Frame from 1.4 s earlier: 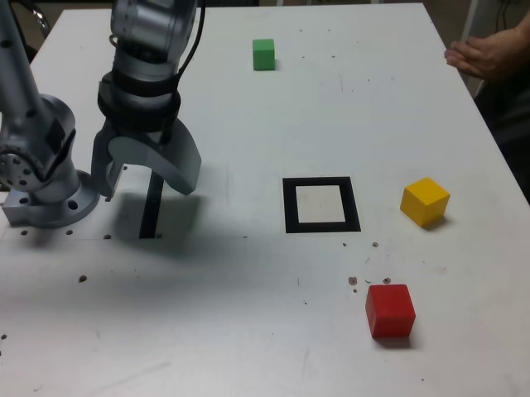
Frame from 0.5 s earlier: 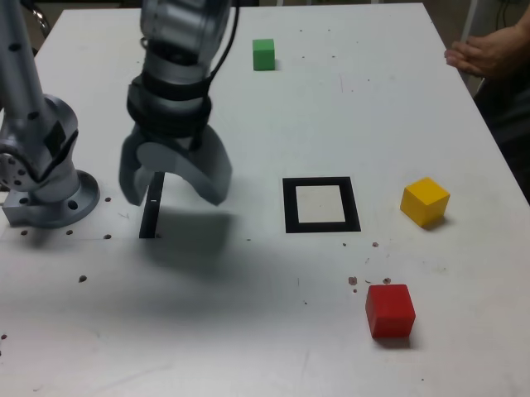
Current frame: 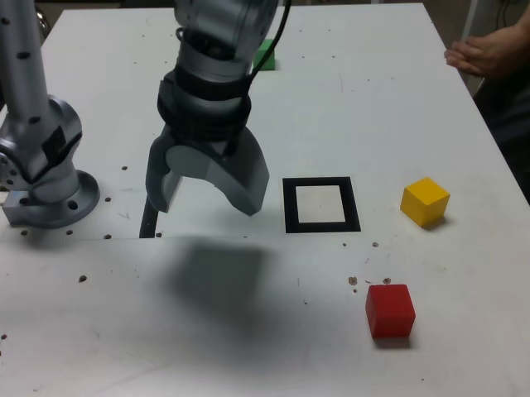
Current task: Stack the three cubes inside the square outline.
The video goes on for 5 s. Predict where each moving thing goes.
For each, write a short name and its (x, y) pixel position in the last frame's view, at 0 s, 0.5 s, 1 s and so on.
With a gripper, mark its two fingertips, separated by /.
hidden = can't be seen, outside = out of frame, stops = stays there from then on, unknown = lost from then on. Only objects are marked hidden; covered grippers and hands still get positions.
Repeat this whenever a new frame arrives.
red cube: (390, 311) (390, 311) (390, 311) (390, 311) (390, 311) (390, 311) (390, 311) (390, 311) (392, 311) (382, 289) (363, 252)
gripper: (248, 225)/(171, 197) (283, 245)/(202, 212) (338, 283)/(253, 246) (395, 314)/(305, 276) (423, 329)/(331, 293) (419, 315)/(329, 297) (426, 316)/(340, 300) (423, 325)/(348, 312) (386, 322)/(365, 319) (390, 321)/(370, 317) (385, 315)/(365, 311)

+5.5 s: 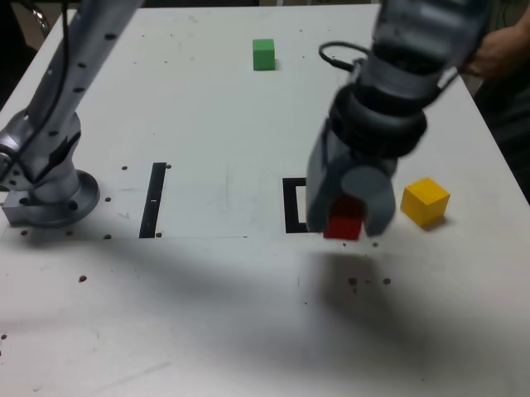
red cube: (344, 216) (328, 192) (321, 190) (320, 196) stops
gripper: (345, 228)/(326, 224) (323, 195)/(305, 192) (321, 199)/(304, 196) (366, 214)/(301, 202) (365, 208)/(296, 195) (396, 175)/(323, 161) (445, 195)/(371, 178) (465, 209)/(389, 189) (456, 224)/(388, 182) (457, 229)/(396, 180) (460, 239)/(405, 193)

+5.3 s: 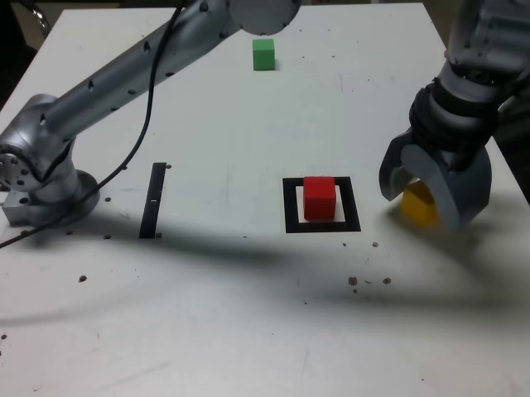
yellow cube: (425, 202) (425, 202) (422, 200) (388, 180) (354, 160) (324, 146) (320, 158) (323, 168) (322, 172) stops
gripper: (446, 233)/(406, 199) (423, 216)/(407, 202) (425, 215)/(409, 201) (426, 200)/(408, 188) (367, 156)/(346, 150) (327, 159)/(307, 153) (323, 170)/(304, 165) (326, 181)/(307, 176) (374, 192)/(301, 171) (360, 173)/(288, 152) (334, 117)/(268, 99)

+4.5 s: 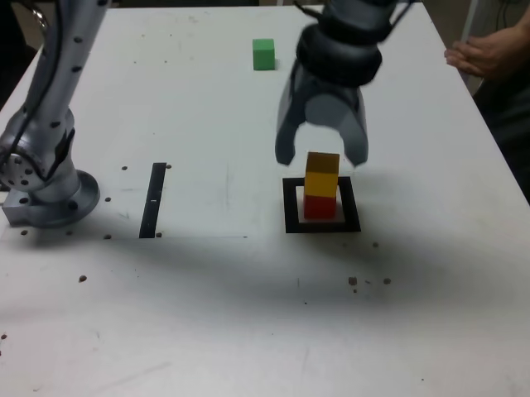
green cube: (263, 55) (263, 55) (263, 55) (263, 55) (263, 55) (263, 55) (263, 55) (264, 53) (265, 50) (266, 48) (286, 57)
gripper: (360, 173)/(288, 152) (334, 117)/(268, 99) (309, 74)/(249, 60) (298, 47)/(242, 36) (287, 43)/(235, 32) (292, 61)/(243, 49) (289, 68)/(246, 57) (263, 66)/(249, 62) (263, 66)/(250, 63) (269, 58)/(256, 56) (291, 56)/(275, 54)

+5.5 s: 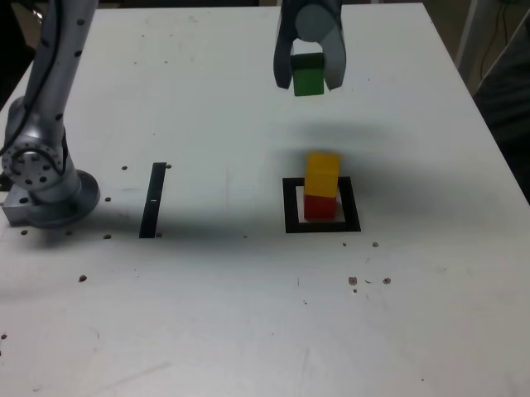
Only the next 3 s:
green cube: (308, 74) (313, 101) (318, 129) (320, 147) stops
gripper: (312, 89)/(294, 86) (319, 133)/(300, 127) (321, 161)/(302, 154) (374, 173)/(299, 147) (374, 174)/(299, 147) (347, 130)/(269, 107) (251, 125)/(174, 103)

